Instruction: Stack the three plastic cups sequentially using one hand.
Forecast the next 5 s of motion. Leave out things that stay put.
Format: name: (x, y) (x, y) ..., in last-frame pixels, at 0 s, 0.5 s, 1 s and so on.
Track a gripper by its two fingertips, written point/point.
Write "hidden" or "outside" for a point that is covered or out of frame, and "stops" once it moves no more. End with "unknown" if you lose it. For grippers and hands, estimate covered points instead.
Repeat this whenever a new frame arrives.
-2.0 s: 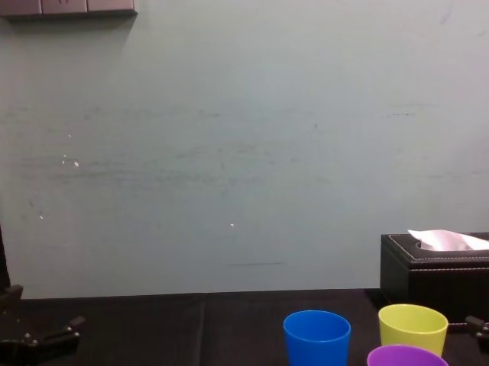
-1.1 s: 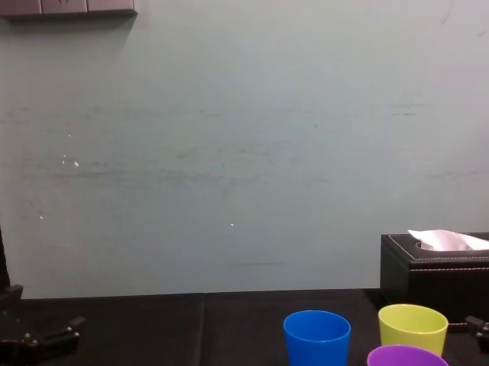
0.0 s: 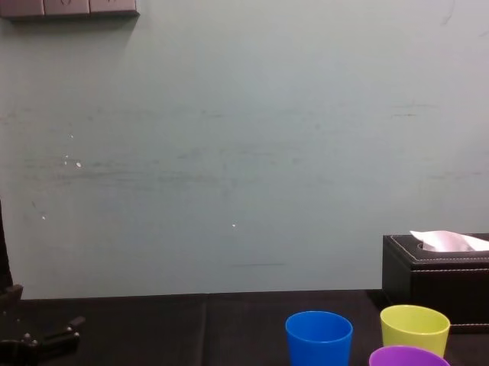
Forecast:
purple plastic cup: (403, 364) (403, 364) (403, 364) (403, 364) (403, 364) (403, 364) (402, 364) (396, 359) (386, 321) (365, 276) (343, 260)
right gripper: outside outside outside outside outside outside outside outside outside (332, 273)/(380, 255) (313, 255)/(358, 240)

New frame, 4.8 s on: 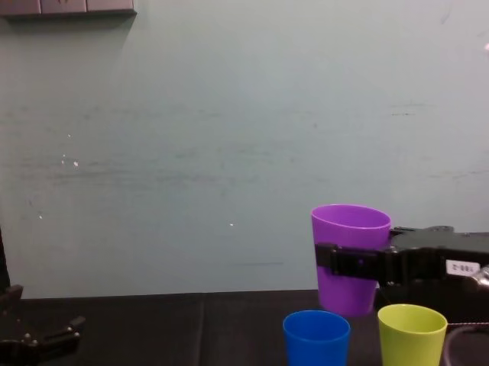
purple plastic cup: (349, 259) (335, 261) (329, 272) (324, 283) (320, 295) (317, 310) (315, 316) (315, 329) (316, 345) stops
right gripper: (318, 255)/(364, 239) (306, 256)/(349, 241) (301, 268)/(344, 252) (296, 279)/(338, 262) (293, 293)/(335, 275) (291, 309)/(333, 290) (289, 316)/(331, 296) (286, 319)/(332, 296) (283, 321)/(335, 295) (288, 290)/(341, 262) (316, 305)/(372, 271)

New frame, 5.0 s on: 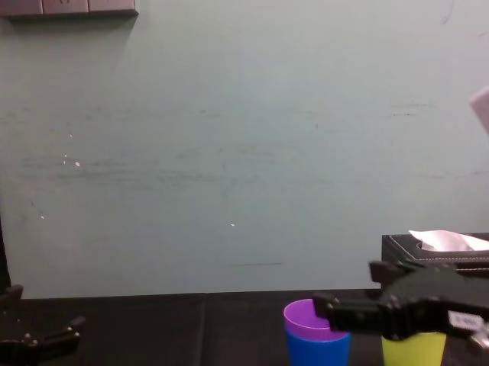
yellow plastic cup: (411, 351) (411, 351) (411, 351) (411, 351) (411, 351) (411, 351) (411, 351) (412, 349) (413, 347) (416, 340) (425, 308)
right gripper: (316, 305)/(372, 271) (393, 364)/(458, 332) outside (406, 364)/(468, 359) (398, 364)/(461, 351) (385, 359)/(445, 342) (377, 358)/(437, 341) (379, 356)/(434, 340) (384, 353)/(433, 338) (390, 346)/(435, 332) (399, 311)/(443, 300)

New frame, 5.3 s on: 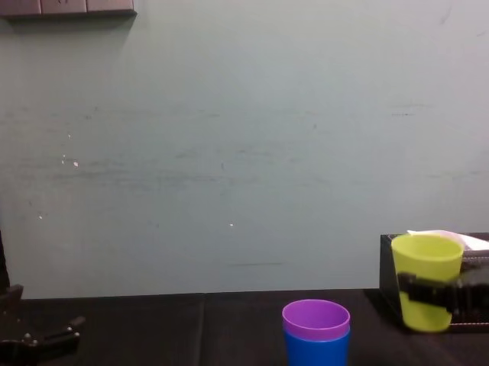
yellow plastic cup: (426, 281) (391, 229) (364, 240) (338, 252) (321, 263) (321, 273) (316, 289) (313, 298) (316, 328) (316, 335) (316, 336)
right gripper: (400, 282)/(444, 272) (365, 226)/(407, 219) (339, 237)/(380, 229) (313, 248)/(353, 240) (297, 259)/(337, 250) (297, 269)/(336, 260) (292, 286)/(331, 277) (289, 297)/(328, 287) (285, 299)/(334, 286) (324, 269)/(380, 259) (370, 268)/(430, 258)

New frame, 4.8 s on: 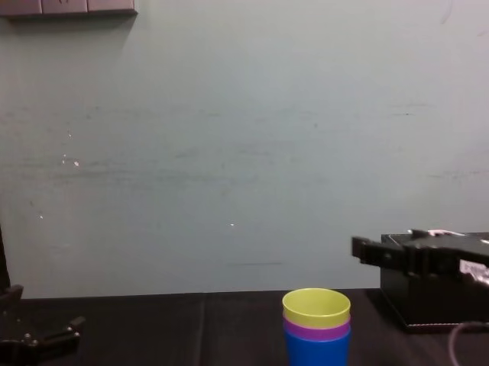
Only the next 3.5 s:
right gripper: (355, 246)/(413, 239) (393, 300)/(456, 288) (397, 322)/(461, 310) stops

